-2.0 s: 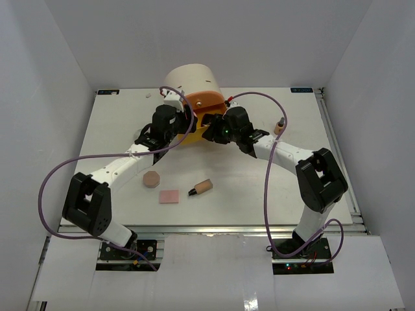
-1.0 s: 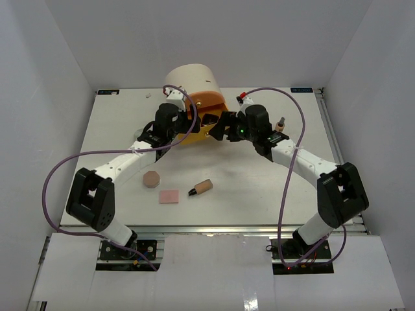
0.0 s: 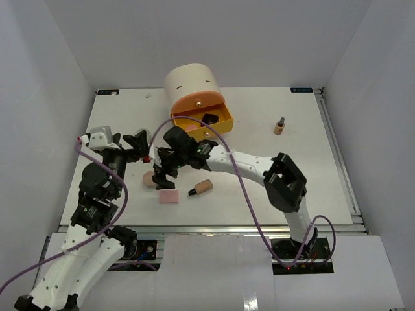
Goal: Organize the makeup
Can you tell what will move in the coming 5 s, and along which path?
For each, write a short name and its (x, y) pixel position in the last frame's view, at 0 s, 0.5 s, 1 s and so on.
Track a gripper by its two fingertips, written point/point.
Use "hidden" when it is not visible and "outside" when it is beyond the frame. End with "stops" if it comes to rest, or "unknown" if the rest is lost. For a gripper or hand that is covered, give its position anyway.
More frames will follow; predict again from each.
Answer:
octagonal pink compact: (151, 179) (151, 179) (151, 179) (151, 180) (153, 182) (165, 161) (197, 123) (214, 110) (215, 116) stops
robot's left gripper: (122, 133)/(146, 130) (115, 138)/(139, 135) (115, 138)/(140, 135) (116, 137)/(141, 135) (116, 137)/(141, 135) (115, 137)/(139, 134) (117, 137)/(141, 134) (121, 137)/(145, 135) (122, 137)/(147, 135) (133, 138)/(157, 138) (142, 133)/(161, 129)
robot's right gripper: (156, 187)/(154, 167) (147, 181)/(155, 165) (144, 185)/(152, 169) (145, 190)/(151, 172) (148, 189)/(151, 175) (157, 180)/(156, 164) (198, 122)/(204, 108) (208, 112)/(218, 101) (207, 116)/(219, 104) (207, 123)/(220, 109) (228, 133)/(235, 119)

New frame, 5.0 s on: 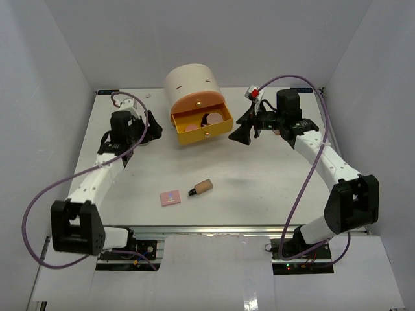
round pale green puff: (143, 137) (143, 137) (143, 137) (143, 137) (143, 137) hidden hidden hidden hidden hidden (184, 118)
robot's left gripper: (142, 133)/(161, 129) (137, 134)/(155, 129) (133, 137)/(152, 133) (134, 140)/(152, 136) (135, 140)/(151, 137) (143, 124)/(160, 120) (184, 122)/(202, 122) (184, 116)/(203, 117) (183, 116)/(203, 118) (181, 112)/(203, 115) (159, 127)/(182, 131)
robot's right gripper: (228, 136)/(236, 122) (233, 141)/(239, 126) (234, 142)/(240, 127) (235, 141)/(241, 126) (236, 140)/(242, 126) (238, 140)/(244, 125) (241, 139)/(247, 125) (241, 139)/(247, 125) (241, 139)/(247, 125) (241, 141)/(246, 127) (216, 187)/(209, 165)

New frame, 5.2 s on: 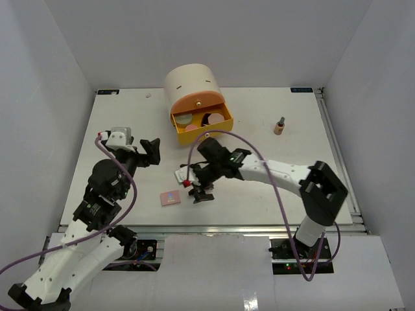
pink rectangular palette: (170, 198) (170, 198) (170, 198) (169, 192) (171, 169) (199, 115) (208, 114) (213, 118) stops
robot's left gripper: (135, 136)/(160, 138) (121, 138)/(146, 138) (120, 138)/(145, 138) (120, 138)/(146, 138) (121, 139)/(146, 139) (122, 138)/(148, 139) (124, 138)/(149, 139) (126, 138)/(151, 139) (144, 141)/(167, 145) stops
robot's right gripper: (193, 202)/(184, 183) (173, 207)/(169, 189) (170, 207)/(167, 188) (170, 205)/(168, 194) (167, 177)/(166, 166) (197, 121)/(199, 107) (205, 117)/(206, 104) (205, 125)/(208, 102) (216, 159)/(214, 156) (211, 152)/(211, 151) (203, 139)/(203, 135)

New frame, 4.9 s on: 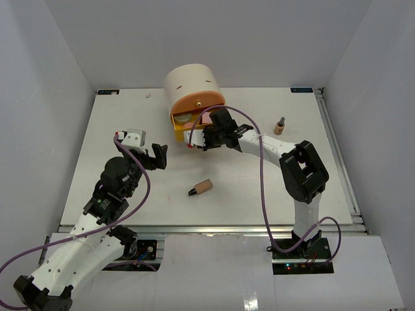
yellow drawer: (201, 122) (199, 117) (200, 113) stops
robot's left gripper: (143, 140)/(166, 145) (143, 140)/(166, 145) (143, 140)/(166, 145) (143, 140)/(167, 145) (154, 141)/(176, 146) (181, 151)/(199, 145) (192, 138)/(207, 132) (195, 129)/(205, 124) (196, 127)/(202, 124) (197, 127)/(201, 125) (201, 141)/(205, 140)
robot's right gripper: (204, 141)/(204, 138) (200, 131)/(201, 124) (199, 131)/(200, 120) (202, 135)/(208, 117) (214, 136)/(223, 120) (238, 124)/(251, 114) (254, 132)/(264, 120) (254, 137)/(264, 124) stops

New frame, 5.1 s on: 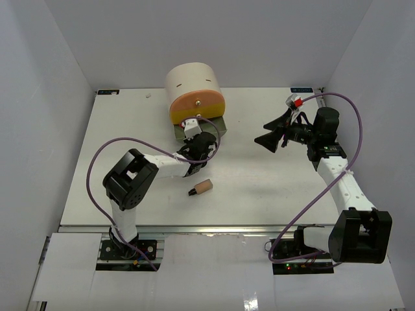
robot's left gripper: (200, 143)/(205, 141) (200, 146)/(205, 145) (200, 147)/(212, 143) (201, 143)/(217, 141) (197, 154)/(215, 160) (197, 173)/(211, 185) (198, 182)/(208, 193) (201, 184)/(207, 189) (202, 170)/(208, 176) (210, 136)/(215, 144) (200, 125)/(204, 132)

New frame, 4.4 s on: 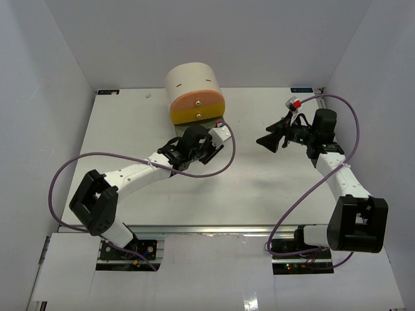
small foundation bottle: (279, 126) (279, 126) (279, 126) (279, 126) (279, 126) (279, 126) (279, 126) (279, 126) (270, 123) hidden hidden
robot's left gripper: (209, 146)/(214, 153) (204, 127)/(208, 135) (198, 121)/(206, 137) (201, 116)/(214, 131) (182, 136)/(201, 147) (167, 140)/(188, 152) (166, 141)/(186, 152) (165, 141)/(185, 152) (165, 141)/(185, 152) (158, 139)/(180, 149) (155, 138)/(177, 148)
robot's right gripper: (257, 139)/(266, 129) (257, 140)/(266, 129) (257, 140)/(266, 129) (258, 139)/(269, 128) (273, 137)/(291, 133) (272, 136)/(290, 133) (272, 131)/(285, 128) (275, 128)/(282, 127) (272, 128)/(279, 125) (222, 113)/(227, 104) (211, 137)/(213, 128)

